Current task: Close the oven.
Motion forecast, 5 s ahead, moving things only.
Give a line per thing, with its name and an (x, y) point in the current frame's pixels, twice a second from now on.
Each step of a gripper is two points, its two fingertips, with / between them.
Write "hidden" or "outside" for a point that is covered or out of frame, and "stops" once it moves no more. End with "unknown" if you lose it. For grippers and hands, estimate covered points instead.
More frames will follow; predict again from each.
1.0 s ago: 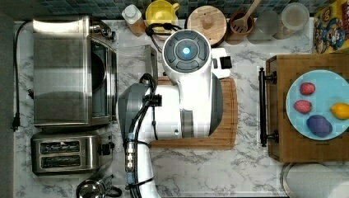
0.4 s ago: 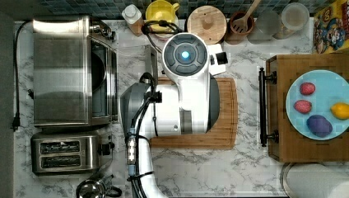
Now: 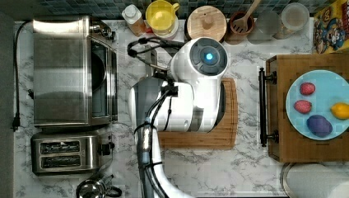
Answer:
glass toaster oven door: (136, 84) (136, 84) (136, 84) (136, 84) (136, 84) (136, 84) (136, 84) (136, 84) (136, 84) (135, 83) (125, 82)
robot gripper: (180, 77)/(182, 83) (177, 79)/(179, 85) (174, 81)/(175, 88) (170, 83)/(171, 88) (162, 87)/(163, 92) (157, 87)/(158, 92) (152, 85)/(153, 91) (148, 83)/(149, 88) (145, 81)/(146, 87) (145, 81)/(146, 87) (133, 81)/(134, 86)

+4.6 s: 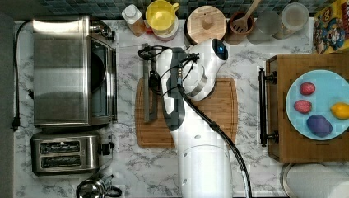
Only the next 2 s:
glass toaster oven door: (135, 83) (122, 82) (111, 81) (104, 81) (102, 81)
robot gripper: (145, 81)/(146, 87) (130, 80)/(131, 86) (117, 81)/(119, 87) (110, 86)/(112, 91) (103, 90)/(105, 96)

